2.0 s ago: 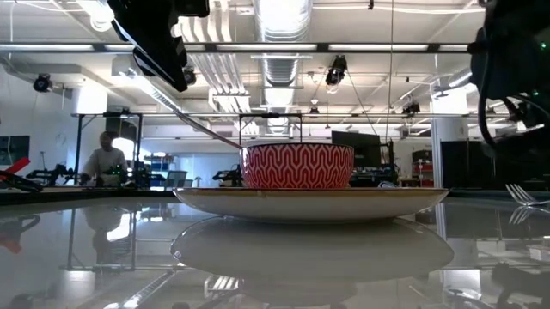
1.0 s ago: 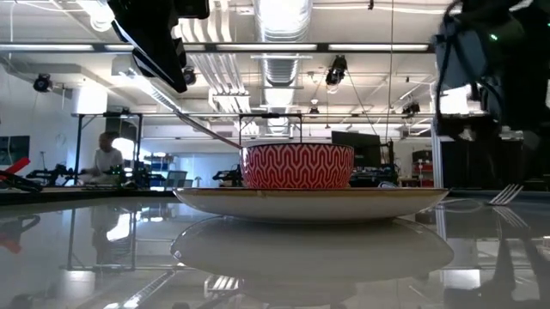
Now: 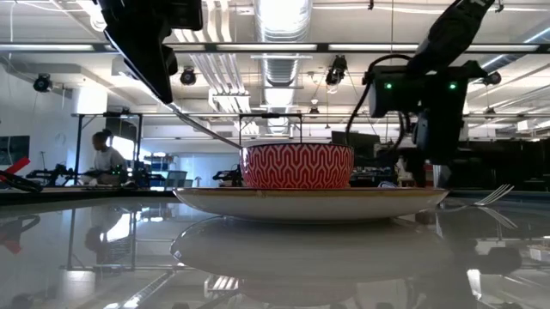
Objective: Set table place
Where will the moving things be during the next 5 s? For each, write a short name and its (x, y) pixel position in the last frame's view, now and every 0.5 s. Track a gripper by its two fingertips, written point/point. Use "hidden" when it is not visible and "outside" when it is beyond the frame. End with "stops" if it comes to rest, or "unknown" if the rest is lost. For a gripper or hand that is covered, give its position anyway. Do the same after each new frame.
silver fork: (467, 203) (479, 204) (490, 205) (501, 207) (513, 214) (525, 221) (532, 225) (532, 225) (533, 225) (534, 224) (504, 216)
robot's right gripper: (422, 203)/(434, 205) (444, 206)/(459, 206) (464, 184)/(481, 185) (435, 209)/(450, 210) (494, 209)/(514, 210) outside outside outside outside outside (539, 218)/(539, 218)

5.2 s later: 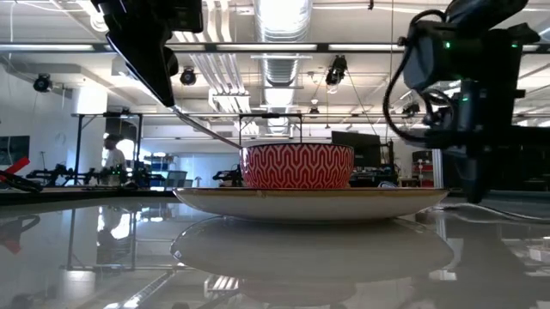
silver fork: (483, 211) (473, 211) (473, 211) (467, 211) (460, 211) stops
robot's right gripper: (478, 205)/(478, 205) (452, 196)/(452, 196) (495, 200)/(495, 200) (522, 214)/(522, 214) (513, 220)/(513, 220) (505, 212)/(505, 212) (493, 209)/(493, 209) (498, 210)/(498, 210) (509, 213)/(509, 213) (516, 221)/(516, 221) (493, 205)/(493, 205)

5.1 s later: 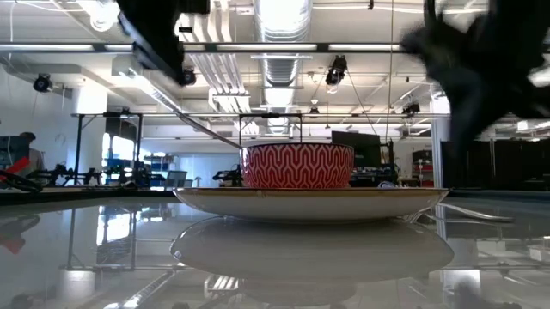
robot's left gripper: (184, 85)/(182, 78) outside outside (136, 5)/outside (123, 37)/(114, 25) (131, 64)/(123, 52) (133, 73)/(126, 62) stops
robot's right gripper: (459, 165)/(459, 165) outside outside outside (451, 18)/(451, 19) (446, 27)/(446, 27) stops

